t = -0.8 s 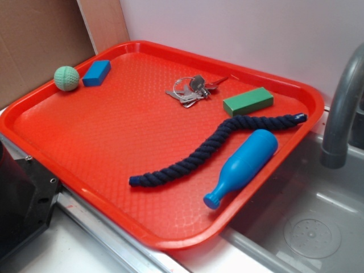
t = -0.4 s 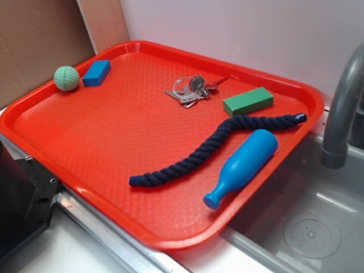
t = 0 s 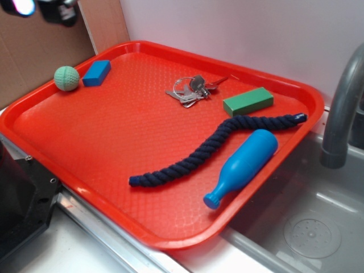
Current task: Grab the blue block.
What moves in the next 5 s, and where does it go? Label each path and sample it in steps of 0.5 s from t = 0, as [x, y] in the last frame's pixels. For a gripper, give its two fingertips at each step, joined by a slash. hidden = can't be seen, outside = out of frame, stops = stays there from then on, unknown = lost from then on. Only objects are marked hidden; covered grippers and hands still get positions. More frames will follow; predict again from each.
blue block: [97, 73] [97, 73] [97, 73] [97, 73] [97, 73] [97, 73] [97, 73] [97, 73] [97, 74] [109, 75] [113, 74]
green ball: [67, 78] [67, 78] [67, 78] [67, 78] [68, 75] [71, 71] [70, 71] [69, 73] [69, 74] [74, 75] [76, 76]
robot's right gripper: [31, 18]/[66, 25] [68, 45]/[100, 48] [91, 58]/[123, 61] [93, 69]/[127, 68] [91, 67]/[123, 68] [82, 65]/[113, 66] [83, 68]/[114, 72] [77, 73]/[108, 78] [80, 77]/[111, 84] [90, 83]/[119, 89] [92, 87]/[121, 92]

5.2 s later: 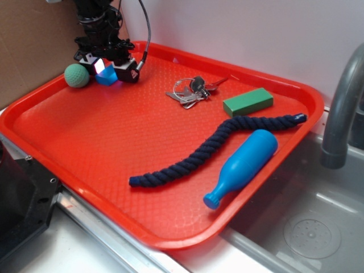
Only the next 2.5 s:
blue block: [113, 74] [117, 73] [119, 72] [97, 76] [62, 22] hidden
green ball: [77, 76] [79, 75] [80, 75] [71, 100] [68, 120] [55, 132]
robot's right gripper: [94, 86]/[120, 92] [99, 86]/[120, 91] [101, 86]/[121, 91] [91, 94]/[112, 100] [60, 25]/[81, 29] outside

